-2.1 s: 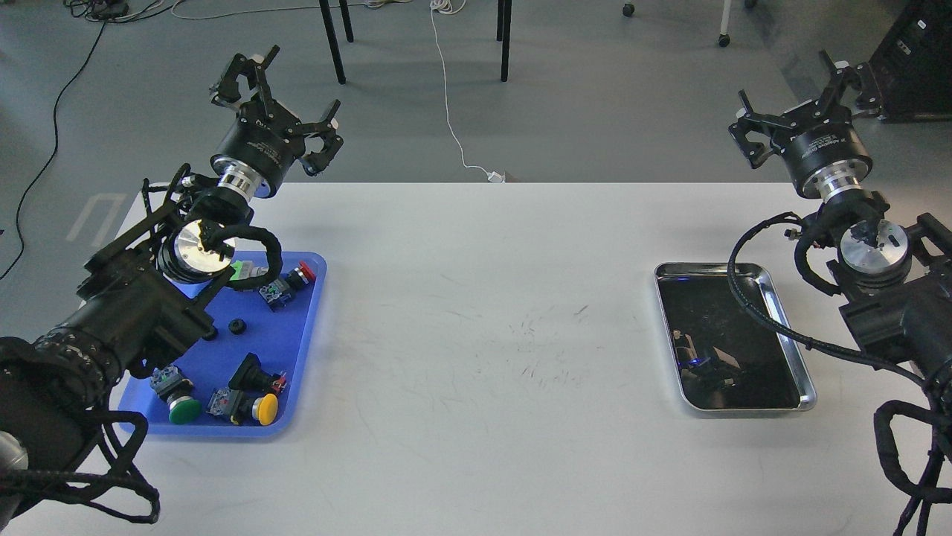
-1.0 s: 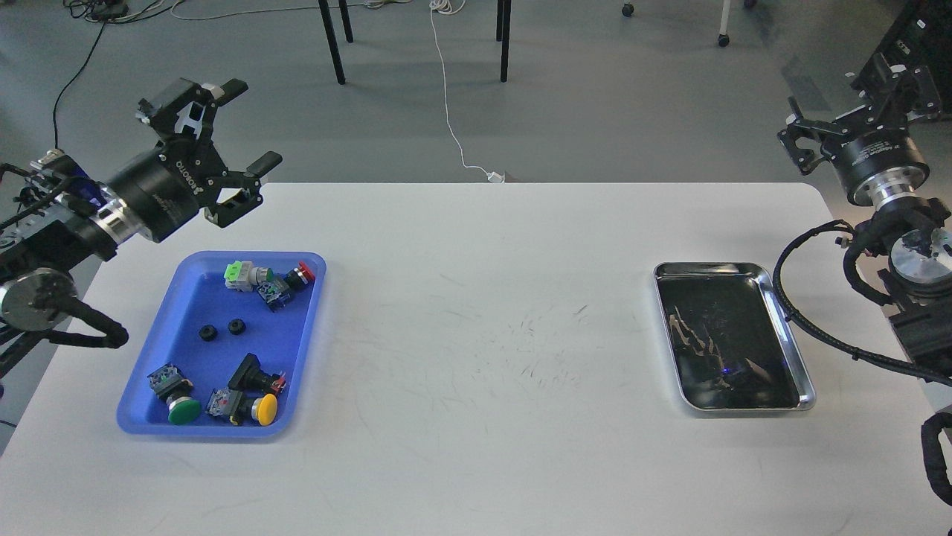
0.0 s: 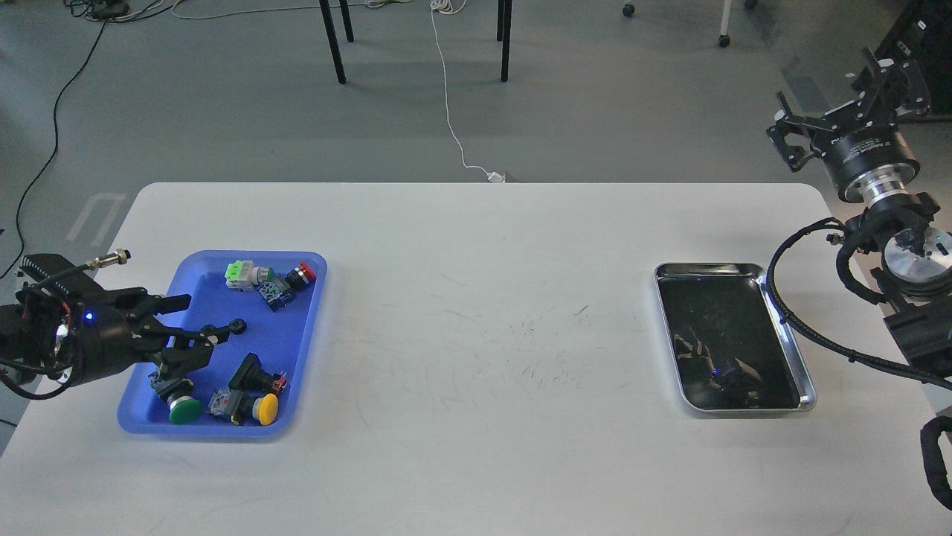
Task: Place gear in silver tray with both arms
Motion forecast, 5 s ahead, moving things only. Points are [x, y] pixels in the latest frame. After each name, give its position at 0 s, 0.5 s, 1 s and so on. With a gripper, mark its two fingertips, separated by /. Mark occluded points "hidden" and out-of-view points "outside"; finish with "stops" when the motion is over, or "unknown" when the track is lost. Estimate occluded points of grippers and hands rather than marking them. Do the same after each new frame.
small black gear: [208, 332] [209, 332] [209, 332] [211, 331] [202, 304] [222, 270] [387, 240] [558, 343] [577, 366] [578, 372] [576, 378]
robot's left gripper: [230, 326]/[195, 299] [212, 346]/[187, 330] [214, 337]/[194, 324] [223, 331]/[203, 318] [218, 329]/[212, 325] [182, 239]/[174, 235] [386, 225]/[380, 218] [575, 361]/[571, 350] [588, 374]/[577, 352] [584, 330]/[556, 292] [425, 38]/[414, 90]
robot's right gripper: [867, 50]/[787, 88] [851, 55]/[774, 95] [850, 57]/[773, 96] [850, 56]/[773, 96] [850, 55]/[773, 95] [883, 20]/[799, 65] [912, 7]/[823, 55] [914, 4]/[824, 53] outside/[825, 48] outside/[816, 21] outside

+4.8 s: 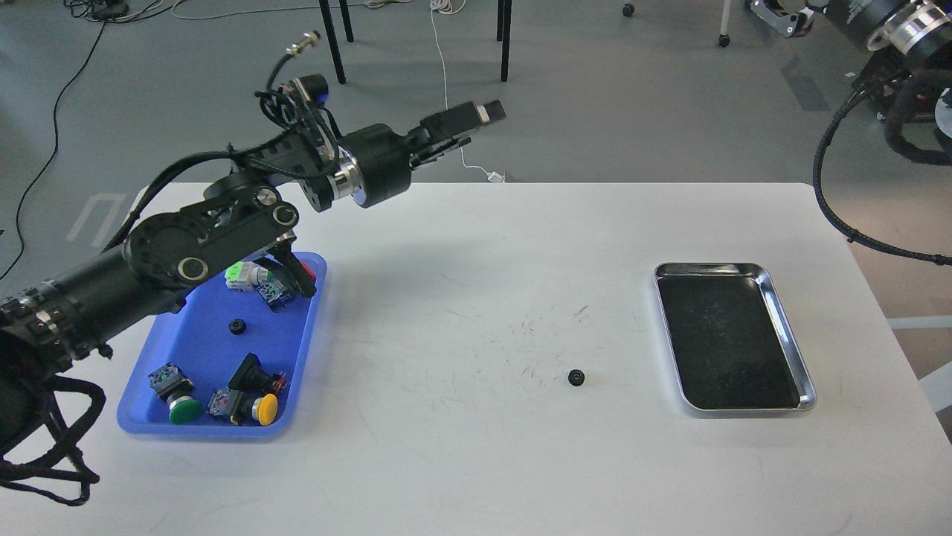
small black gear: [576, 378] [576, 378] [576, 378] hidden [576, 378] [576, 378] [576, 377] [691, 325] [741, 355] stops
robot's left gripper: [513, 126]/[478, 147] outside/[313, 45] outside/[278, 38] outside/[281, 38] outside/[283, 26] outside/[282, 26] outside/[274, 22] outside/[269, 21] outside/[263, 21] outside/[270, 27] [318, 64]/[309, 114]
robot's right gripper: outside outside/[560, 52] [499, 296]/[539, 274] [570, 379]/[594, 347] [569, 390]/[587, 365] [568, 397]/[584, 375] [571, 388]/[576, 382] [673, 304]/[679, 297] [738, 372]/[752, 357] [724, 353]/[754, 327] [642, 177]/[683, 190]

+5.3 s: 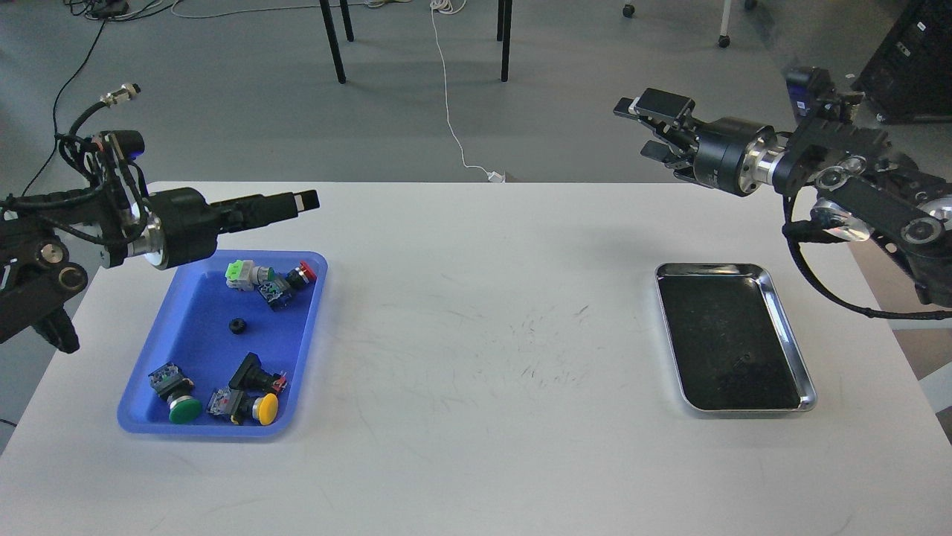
small black gear: [236, 326] hidden hidden [236, 326] [242, 327] [243, 295] [381, 281] [513, 330] [555, 367] [551, 377] [549, 378]
robot's left gripper: [315, 194]/[279, 201] [265, 293]/[226, 268] [265, 315]/[234, 296] [255, 324]/[228, 308] [250, 330]/[238, 322] [240, 316]/[230, 309] [383, 264]/[375, 255] [537, 327]/[530, 316] [564, 365]/[557, 353] [565, 378]/[550, 353] [528, 240]/[497, 231]
robot's right gripper: [619, 103]/[642, 145] outside/[675, 61] [780, 96]/[708, 139] [777, 93]/[705, 136] [776, 91]/[704, 135] [781, 89]/[709, 133] [818, 76]/[742, 125] [795, 11]/[718, 73] outside/[654, 36] outside/[677, 36] outside/[721, 32]

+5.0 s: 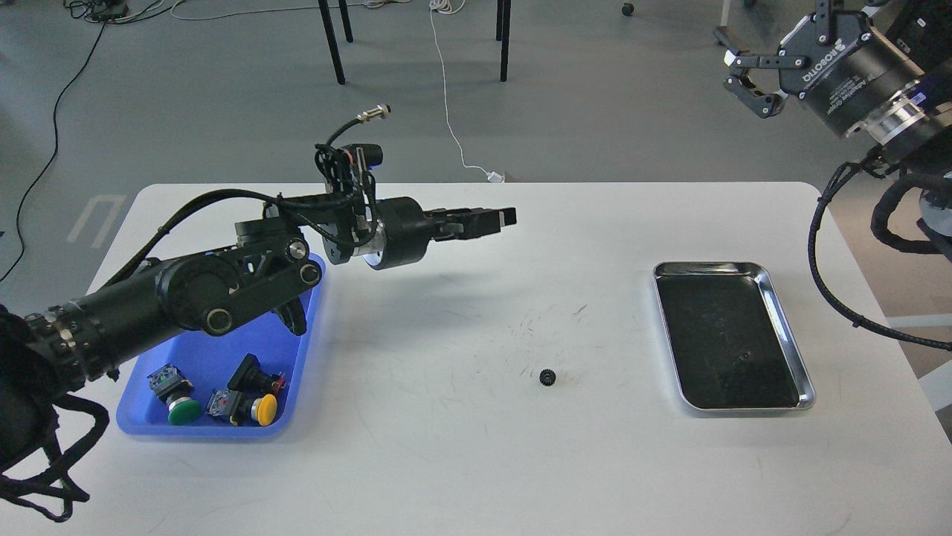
small black gear: [549, 378] [549, 378] [549, 378] [549, 378] hidden [550, 380] [620, 336] [698, 302] [739, 326] [733, 331] [732, 329]
robot's left gripper: [526, 234]/[495, 227] [325, 23]/[348, 87] outside/[254, 55] outside/[231, 44] outside/[236, 46] outside/[232, 43] outside/[226, 42] outside/[223, 37] outside/[229, 42] outside/[246, 29] outside/[239, 31]
robot's right gripper: outside/[722, 30] outside/[619, 21] [430, 206]/[479, 208] [508, 379]/[531, 351] [533, 394]/[550, 367] [544, 400]/[556, 380] [547, 370]/[553, 361] [692, 310]/[700, 301] [747, 326]/[756, 317] [732, 339]/[749, 322] [670, 253]/[714, 223]

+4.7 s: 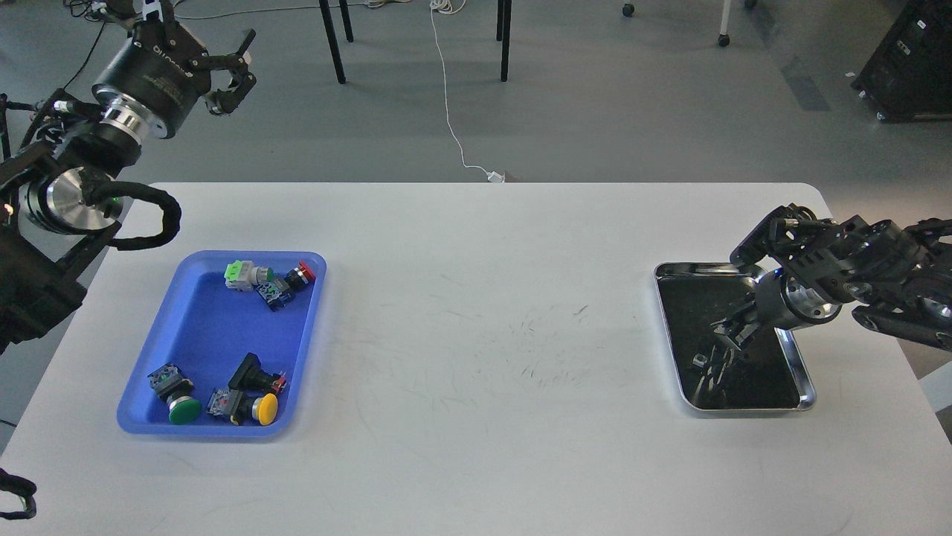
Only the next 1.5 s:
robot's left gripper: outside/[247, 28] outside/[231, 51] outside/[251, 57] [240, 21]/[296, 76]
robot's right gripper: [715, 334]/[741, 307] [641, 139]/[689, 140] outside/[707, 39] outside/[780, 17]

